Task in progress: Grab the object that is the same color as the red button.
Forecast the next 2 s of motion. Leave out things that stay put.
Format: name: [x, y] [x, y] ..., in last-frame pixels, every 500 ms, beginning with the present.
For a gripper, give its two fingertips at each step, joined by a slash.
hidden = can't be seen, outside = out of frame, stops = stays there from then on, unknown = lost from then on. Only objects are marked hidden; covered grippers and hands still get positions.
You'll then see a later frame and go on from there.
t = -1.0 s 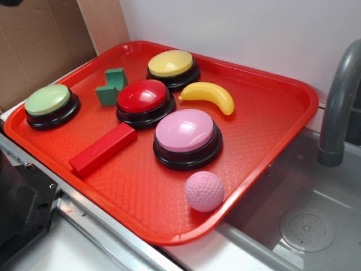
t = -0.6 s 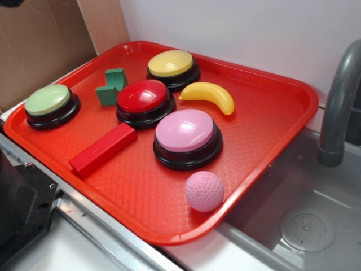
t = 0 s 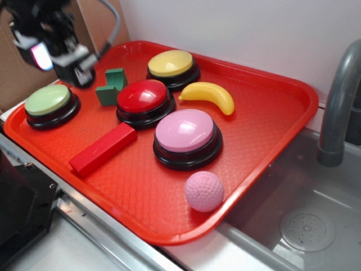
red rectangular block: [103, 150] [103, 150] [104, 150] [102, 133] [98, 103]
robot's right gripper: [52, 67]/[81, 80] [86, 118]/[117, 134] [95, 144]/[125, 161] [101, 149]/[123, 161] [96, 121]/[119, 132]

